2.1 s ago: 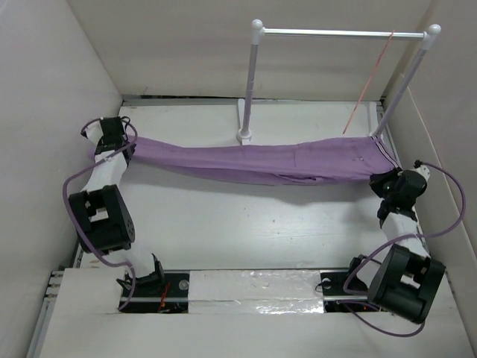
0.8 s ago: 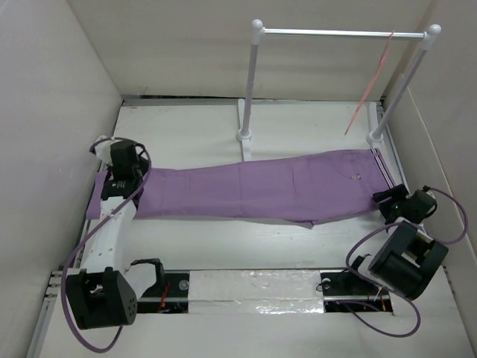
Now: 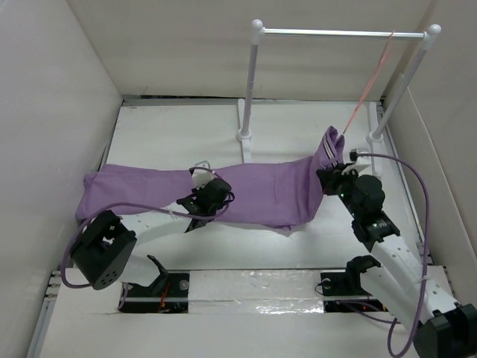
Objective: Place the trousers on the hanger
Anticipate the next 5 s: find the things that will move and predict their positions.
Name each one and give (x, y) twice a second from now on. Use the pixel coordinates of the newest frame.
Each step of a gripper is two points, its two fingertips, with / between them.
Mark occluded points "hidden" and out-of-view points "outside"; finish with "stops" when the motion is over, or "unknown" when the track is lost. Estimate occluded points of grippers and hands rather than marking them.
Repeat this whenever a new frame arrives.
purple trousers: (219, 192) (229, 184) (280, 171) (276, 185) (221, 195) (208, 207) (206, 208) (206, 208) (206, 208) (206, 208) (211, 205)
robot's left gripper: (216, 196)/(218, 196) (220, 210)/(222, 210) (278, 201)/(280, 201) (232, 166)/(240, 163) (149, 151)/(157, 145) (132, 168)/(142, 161) (221, 182)/(233, 180) (265, 165)/(278, 168) (276, 181)/(286, 186) (281, 185)/(283, 186) (283, 170)/(285, 171)
robot's right gripper: (318, 170)/(318, 170) (311, 136)/(311, 136) (343, 107)/(343, 107) (313, 100)/(313, 100) (201, 139)/(201, 139) (183, 212)/(186, 208) (256, 221)/(261, 216) (282, 224)/(286, 221) (281, 227)/(285, 224) (286, 222)/(286, 222) (289, 222)/(289, 222)

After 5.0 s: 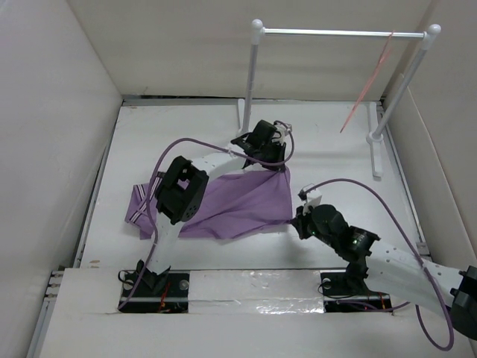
purple trousers: (212, 204) (218, 203) (218, 203) (218, 203) (218, 203) (219, 202) (222, 202) stops
robot's left gripper: (284, 169)/(286, 170) (288, 177)/(292, 178) (274, 158)/(290, 163) (253, 169)/(267, 173) (261, 175)/(266, 177) (261, 169)/(263, 170) (260, 166)/(261, 166) (253, 167)/(264, 168) (248, 174)/(259, 176) (239, 188)/(251, 188) (263, 173)/(265, 174)
robot's right gripper: (290, 222)/(290, 222) (294, 230)/(294, 230) (285, 223)/(287, 222) (264, 222)/(273, 214) (263, 221)/(269, 215) (267, 215)/(267, 215) (272, 231)/(272, 231) (276, 225)/(281, 221) (295, 211)/(295, 211) (298, 209)/(298, 209) (336, 121)/(336, 121)

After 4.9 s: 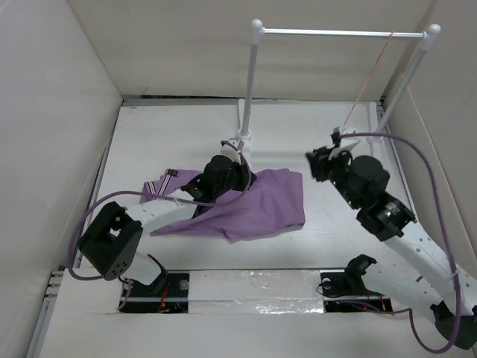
pink wire hanger: (366, 84) (369, 85) (372, 86) (372, 74) (345, 116) (332, 151) (323, 175) (316, 183) (309, 194) (306, 208) (301, 207)
robot's left gripper: (255, 176)/(257, 176) (260, 172)/(268, 175) (253, 173)/(265, 177) (253, 174)/(266, 179) (254, 173)/(270, 179) (301, 146)/(318, 151) (317, 159)/(331, 164) (320, 153)/(328, 155) (307, 173)/(310, 174) (296, 188)/(299, 188) (288, 187)/(291, 187)
robot's right gripper: (308, 151)/(313, 150) (366, 90)/(394, 93) (362, 98)/(366, 99) (366, 94)/(366, 94) (346, 132)/(346, 132) (326, 186)/(326, 186) (323, 187)/(323, 187) (321, 190)/(321, 190) (315, 195)/(331, 191) (309, 201)/(313, 200) (293, 207)/(302, 205)

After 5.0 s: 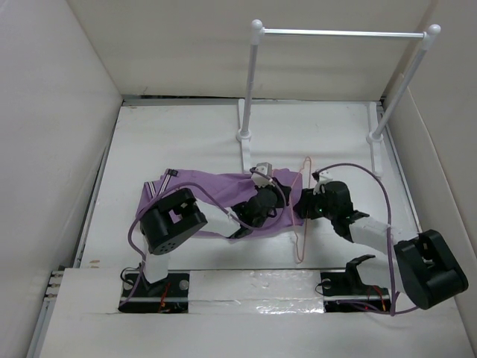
purple trousers: (224, 204) (232, 203) (258, 201) (258, 201) (259, 204) (271, 199) (278, 188) (282, 177) (293, 160) (321, 133) (331, 123)
pink wire hanger: (300, 207) (289, 203) (261, 200) (260, 204) (256, 204) (265, 192) (277, 172) (288, 149) (304, 121) (331, 87) (348, 78)
robot's left gripper: (287, 187)/(290, 187) (279, 183)/(281, 183) (249, 180)/(252, 180) (253, 182)/(256, 182) (252, 183)/(255, 183) (261, 172)/(264, 172) (261, 160)/(264, 160) (273, 108)/(291, 109) (264, 100)/(289, 104) (232, 158)/(250, 162) (226, 170)/(243, 173)
robot's right gripper: (293, 207)/(303, 205) (301, 198)/(301, 198) (334, 189)/(334, 189) (332, 188)/(332, 188) (305, 181)/(326, 175) (252, 209)/(264, 202) (251, 196)/(251, 196) (258, 163)/(258, 163) (292, 126)/(292, 126) (318, 88)/(318, 88) (335, 79)/(335, 79)

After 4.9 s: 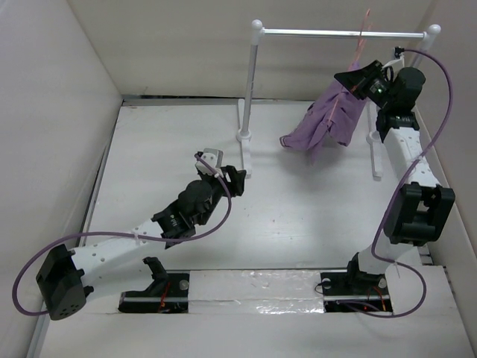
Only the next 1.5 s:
purple trousers: (331, 119) (331, 133) (329, 125) (329, 125)
pink wire hanger: (348, 73) (347, 91) (348, 87) (348, 87)
robot's left gripper: (227, 167)/(244, 170) (223, 170)/(240, 172) (214, 169)/(233, 171) (202, 170)/(222, 171)
robot's right gripper: (335, 75)/(335, 75) (334, 87)/(341, 94) (351, 88)/(368, 93) (289, 189)/(303, 173)

